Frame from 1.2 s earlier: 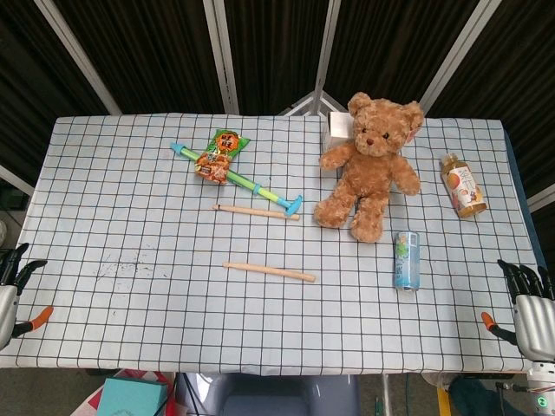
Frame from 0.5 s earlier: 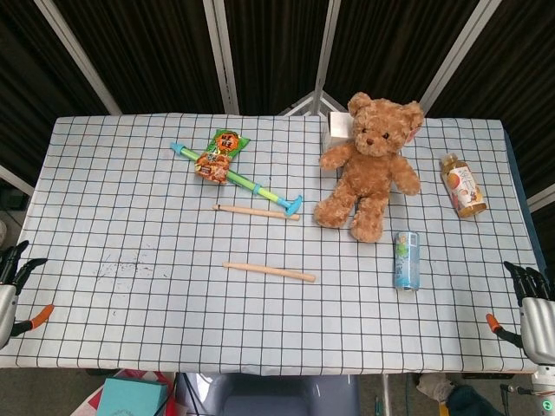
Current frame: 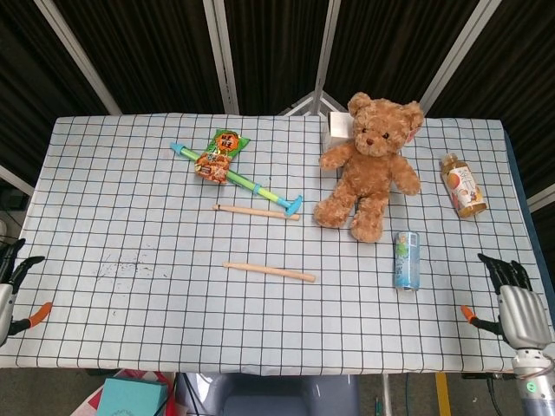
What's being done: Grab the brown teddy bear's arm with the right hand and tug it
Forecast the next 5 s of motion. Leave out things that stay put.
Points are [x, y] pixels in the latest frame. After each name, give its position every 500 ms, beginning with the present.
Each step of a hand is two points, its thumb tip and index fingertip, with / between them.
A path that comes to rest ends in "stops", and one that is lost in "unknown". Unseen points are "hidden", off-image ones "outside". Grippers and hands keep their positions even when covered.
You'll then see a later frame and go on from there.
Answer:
left hand: [50, 303]/[44, 257] [55, 302]/[50, 257] [57, 302]/[53, 257] stops
right hand: [461, 307]/[478, 254] [422, 242]/[437, 195] [408, 213]/[424, 172] [411, 201]/[421, 174] [404, 195]/[416, 170] [398, 191]/[412, 168] [403, 188]/[416, 171] [400, 187]/[413, 171] [402, 188]/[414, 171] [407, 190]/[419, 173] [408, 192]/[419, 176]

